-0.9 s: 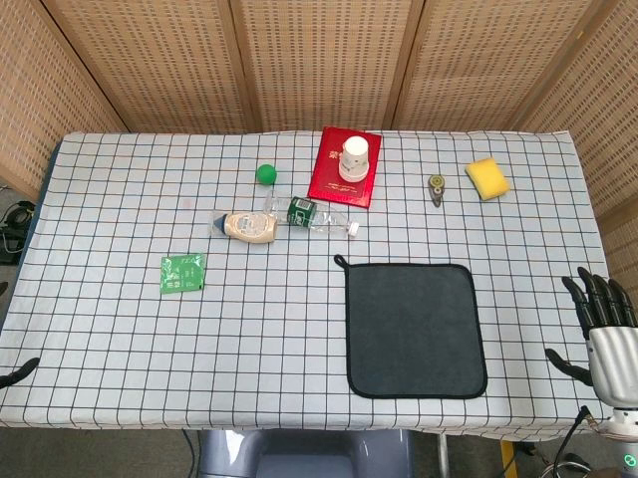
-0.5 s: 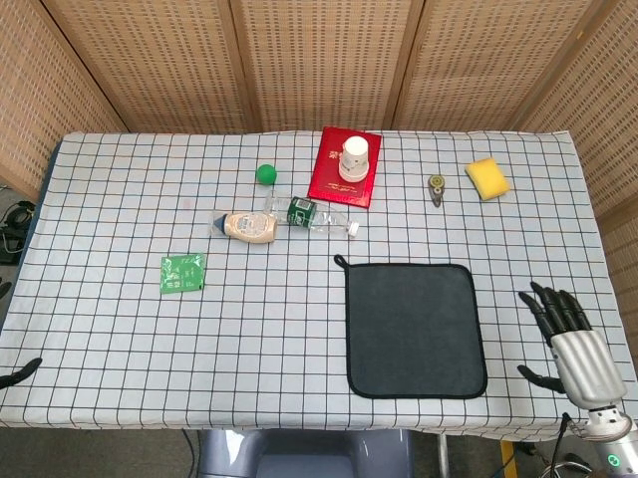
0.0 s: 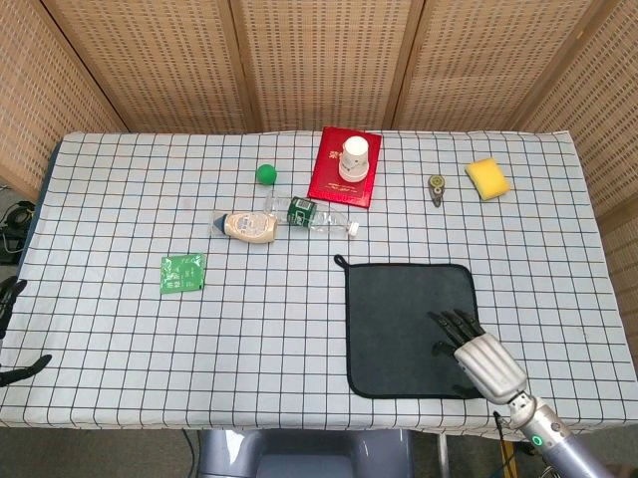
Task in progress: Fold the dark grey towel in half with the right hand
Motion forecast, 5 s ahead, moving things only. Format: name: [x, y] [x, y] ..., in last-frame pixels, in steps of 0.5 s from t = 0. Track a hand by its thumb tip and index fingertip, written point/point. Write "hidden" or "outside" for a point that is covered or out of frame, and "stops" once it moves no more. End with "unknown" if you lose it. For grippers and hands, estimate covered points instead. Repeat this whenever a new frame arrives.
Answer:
dark grey towel with yellow underside: [415, 331] [415, 331] [415, 331] [415, 331] [414, 330] [413, 326] [413, 315] [413, 306] [412, 302] [412, 298] [412, 296]
right robot hand: [455, 387]/[435, 351] [430, 395]/[418, 366] [420, 397]/[413, 376] [421, 394]/[417, 384] [419, 389]/[416, 382] [418, 377]/[415, 369] [411, 340]/[408, 333] [408, 312]/[405, 303] [405, 299]/[402, 290] [406, 288]/[402, 279] [407, 281]/[403, 272]

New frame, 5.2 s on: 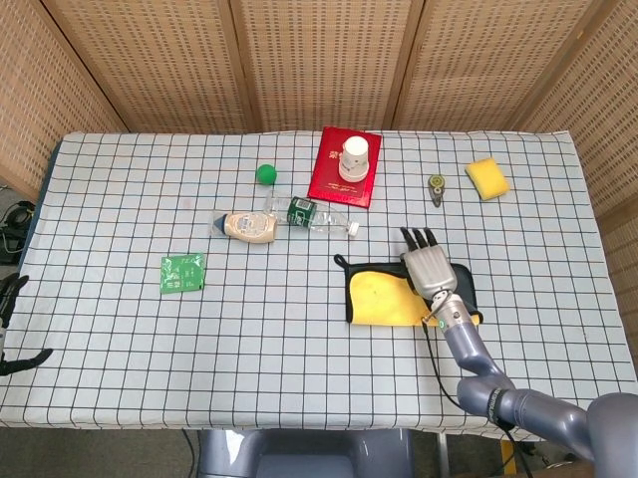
right robot hand: [408, 279]/[404, 270] [411, 277]/[407, 268] [412, 276]/[409, 266] [412, 290]/[397, 241] [412, 289]/[398, 240] [430, 323]/[416, 287] [435, 330]/[423, 309] [441, 317]/[432, 306] [444, 306]/[436, 295] [450, 291]/[443, 278] [465, 283]/[459, 266]

